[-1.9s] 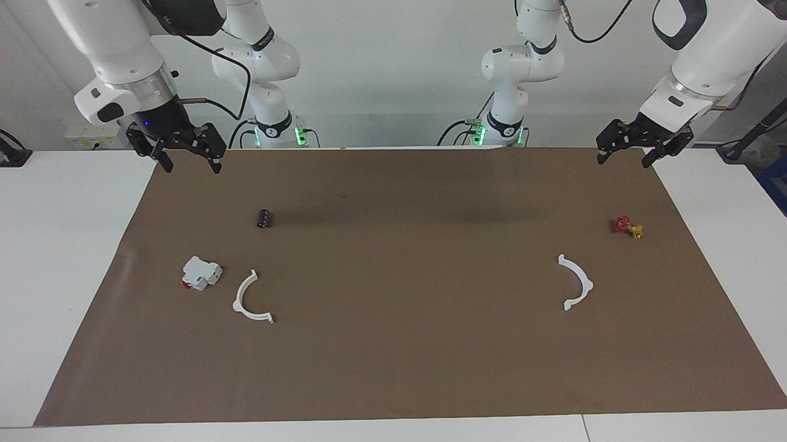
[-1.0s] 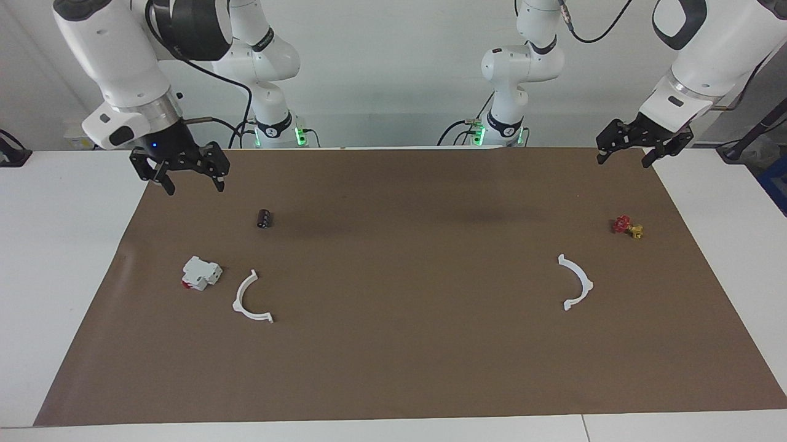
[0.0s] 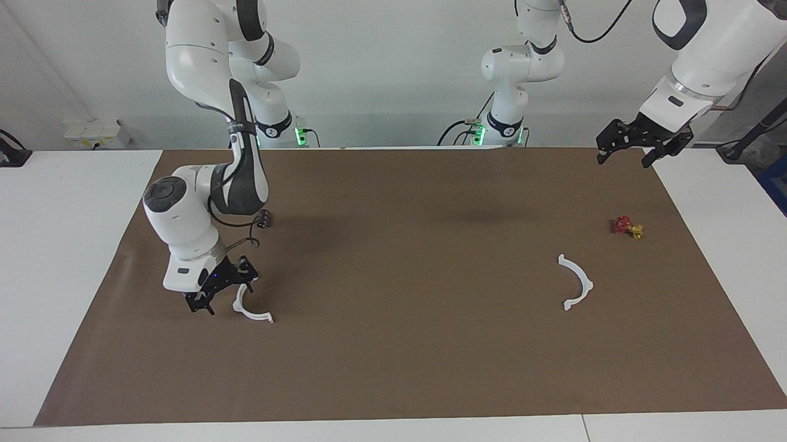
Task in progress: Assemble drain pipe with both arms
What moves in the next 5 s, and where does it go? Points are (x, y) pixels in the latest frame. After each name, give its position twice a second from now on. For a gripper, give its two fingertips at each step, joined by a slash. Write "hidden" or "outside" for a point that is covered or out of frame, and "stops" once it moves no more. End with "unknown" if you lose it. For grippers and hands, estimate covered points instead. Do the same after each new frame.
white half-ring pipe clamp: (250, 298) (250, 298) (251, 298) (270, 291) (351, 268) (383, 259) (409, 251) stops
robot's left gripper: (603, 160)/(645, 163) (602, 160)/(644, 163) (597, 169)/(639, 172) (598, 182)/(639, 184) (597, 220)/(637, 222) (601, 260)/(639, 260) (586, 283)/(620, 285) (582, 285)/(612, 288) (579, 285)/(605, 288) (583, 287)/(595, 288) (590, 277)/(598, 277)
robot's right gripper: (213, 312)/(248, 292) (221, 320)/(250, 303) (235, 314)/(242, 309) (255, 303)/(263, 300) (339, 274)/(347, 272) (386, 258)/(393, 257) (396, 259)/(403, 257) (393, 261)/(400, 259) (390, 261)/(399, 260) (365, 259)/(400, 254) (261, 224)/(301, 230)

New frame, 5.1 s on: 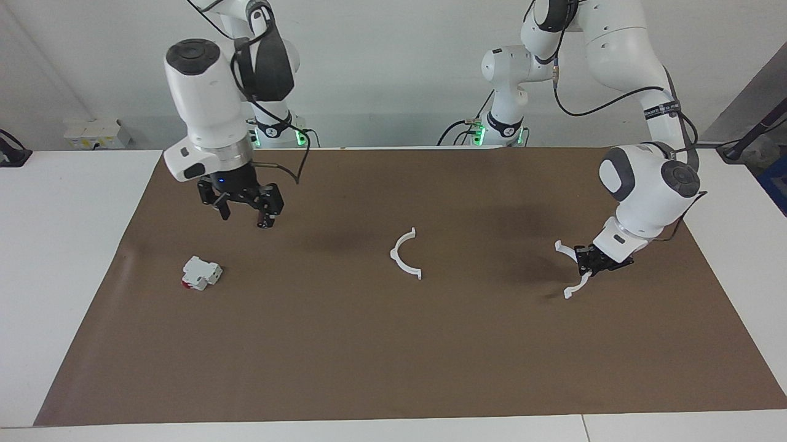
white half-ring pipe clamp: (575, 269) (523, 267) (479, 263) (453, 258) (440, 255) (437, 254) stops
robot's left gripper: (584, 273)/(591, 274) (530, 271)/(538, 271) (484, 264)/(491, 263) (461, 259)/(468, 258) (446, 256)/(453, 256) (443, 256)/(450, 255) stops
robot's right gripper: (228, 217)/(269, 224) (163, 169)/(208, 174) (169, 164)/(214, 170) stops

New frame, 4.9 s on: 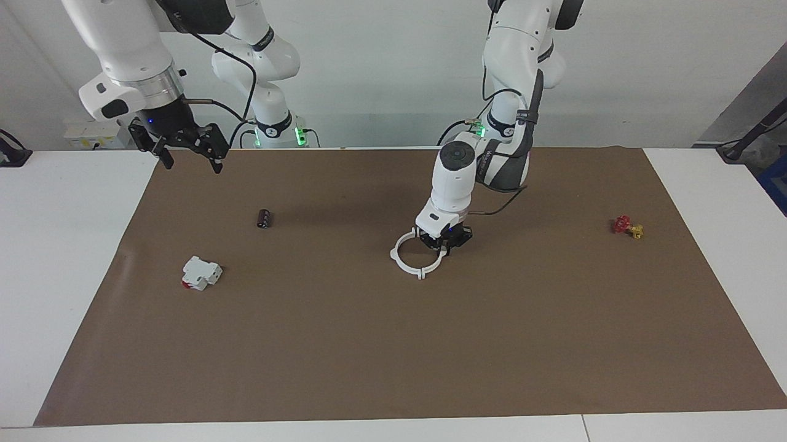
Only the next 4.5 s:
robot's left gripper: (439, 255)/(446, 254) (439, 255)/(446, 255) (439, 255)/(445, 254) (437, 254)/(445, 254) (432, 254)/(449, 253) (431, 251)/(463, 249) (483, 234)/(518, 234) (544, 219)/(580, 222) (584, 191)/(622, 192) (604, 163)/(645, 164)

